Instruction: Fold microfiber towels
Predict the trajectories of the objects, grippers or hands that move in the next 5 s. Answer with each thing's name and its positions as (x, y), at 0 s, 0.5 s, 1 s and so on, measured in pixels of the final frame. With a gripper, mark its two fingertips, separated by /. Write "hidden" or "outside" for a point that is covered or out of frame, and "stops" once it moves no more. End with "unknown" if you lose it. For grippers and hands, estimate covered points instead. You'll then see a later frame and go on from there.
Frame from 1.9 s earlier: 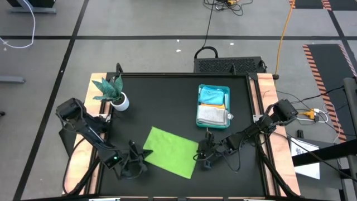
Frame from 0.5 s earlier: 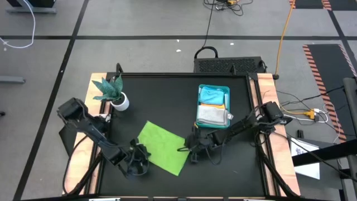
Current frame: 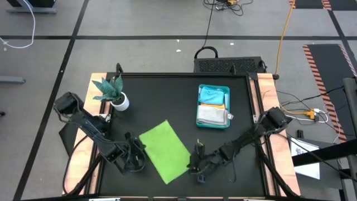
green microfiber towel: (166, 151) (166, 152) (166, 157) (166, 157) (168, 159) (169, 161) (167, 163) stops
left gripper: (146, 145)/(146, 147) (150, 146)/(149, 148) (151, 150)/(150, 151) (158, 165)/(157, 166) (158, 169)/(157, 170) (157, 174)/(157, 175) (157, 169)/(156, 170) (157, 149)/(156, 150) (152, 138)/(151, 140) (147, 138)/(147, 141) (149, 138)/(149, 140)
right gripper: (186, 166)/(187, 167) (184, 160)/(185, 161) (182, 170)/(182, 171) (179, 161)/(180, 166) (178, 154)/(180, 160) (177, 147)/(180, 154) (178, 143)/(179, 146) (178, 152)/(179, 153) (179, 155)/(180, 156) stops

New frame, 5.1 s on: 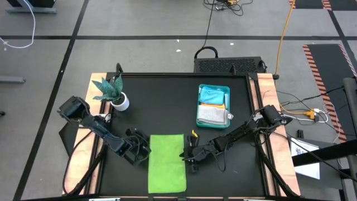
green microfiber towel: (167, 164) (167, 164) (166, 163) (165, 162) (165, 152) (166, 146) (164, 147) stops
left gripper: (150, 137)/(150, 140) (154, 139)/(153, 141) (152, 139)/(152, 141) (150, 139)/(150, 141) (149, 134)/(149, 135) (156, 150)/(155, 151) (156, 170)/(155, 171) (153, 177)/(152, 179) (155, 176)/(153, 184) (154, 176)/(152, 182) (154, 178)/(152, 181)
right gripper: (179, 155)/(180, 156) (179, 155)/(180, 156) (177, 155)/(177, 156) (174, 153)/(175, 154) (172, 140)/(173, 141) (173, 149)/(174, 150) (175, 160)/(176, 161) (177, 163)/(177, 164) (178, 164)/(178, 165) (177, 164)/(178, 165) (180, 167)/(179, 169)

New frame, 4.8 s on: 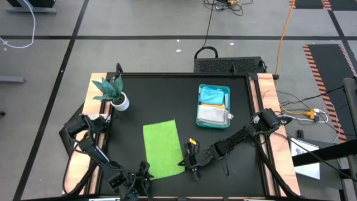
green microfiber towel: (163, 149) (163, 150) (162, 150) (164, 159) (166, 161) (168, 160) (167, 156) stops
left gripper: (154, 176)/(152, 181) (153, 179)/(152, 180) (153, 179)/(152, 180) (156, 189)/(155, 191) (156, 183)/(155, 184) (154, 169)/(153, 170) (151, 152)/(150, 153) (152, 150)/(151, 151) (150, 156)/(149, 158) (151, 150)/(151, 152) (147, 147)/(147, 151)
right gripper: (177, 164)/(178, 165) (183, 171)/(181, 174) (178, 167)/(181, 172) (185, 176)/(185, 178) (183, 170)/(183, 172) (179, 159)/(179, 160) (178, 145)/(178, 147) (178, 144)/(179, 145) (177, 149)/(178, 150) (178, 143)/(179, 144) (178, 143)/(178, 144)

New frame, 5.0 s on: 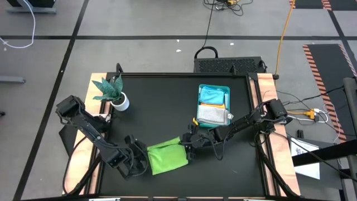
left gripper: (147, 147)/(147, 151) (149, 160)/(148, 163) (150, 165)/(150, 168) (152, 164)/(153, 169) (152, 164)/(154, 170) (150, 165)/(152, 171) (152, 166)/(153, 170) (155, 166)/(157, 170) (150, 169)/(152, 173) (148, 166)/(149, 170) (147, 156)/(149, 161)

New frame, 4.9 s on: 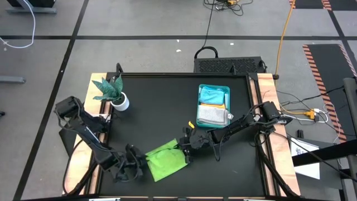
green microfiber towel: (166, 160) (165, 160) (165, 159) (165, 160) (165, 163) (165, 166) (164, 164) (162, 162) (160, 164) (153, 174) (150, 171)
left gripper: (147, 156)/(149, 161) (146, 155)/(148, 161) (148, 154)/(150, 159) (152, 155)/(154, 160) (156, 157)/(157, 163) (158, 160)/(160, 165) (156, 163)/(157, 168) (153, 166)/(155, 171) (150, 170)/(150, 176) (140, 175)/(139, 181) (135, 169)/(136, 174)
right gripper: (173, 147)/(175, 148) (174, 145)/(175, 146) (173, 140)/(173, 143) (173, 144)/(175, 148) (176, 154)/(178, 159) (177, 160)/(180, 167) (174, 151)/(176, 157) (170, 141)/(172, 147) (171, 145)/(173, 150) (168, 165)/(172, 168) (160, 162)/(163, 164)

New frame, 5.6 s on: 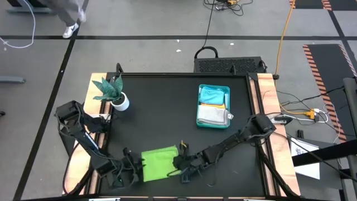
green microfiber towel: (161, 164) (162, 159) (163, 158) (165, 158) (166, 159) (175, 163) (176, 161) (180, 161) (177, 160) (175, 157) (176, 153)
left gripper: (144, 159)/(146, 165) (146, 152)/(148, 157) (148, 151)/(150, 156) (151, 151)/(153, 156) (154, 152)/(156, 157) (158, 156)/(160, 162) (162, 152)/(164, 157) (164, 154)/(166, 159) (162, 154)/(163, 159) (161, 154)/(162, 159) (159, 153)/(161, 158)
right gripper: (172, 162)/(175, 166) (171, 151)/(172, 157) (172, 152)/(174, 157) (174, 155)/(177, 160) (176, 158)/(180, 162) (185, 165)/(188, 167) (184, 149)/(187, 152) (188, 159)/(191, 161) (187, 159)/(191, 160) (190, 156)/(192, 158) (193, 155)/(194, 159)

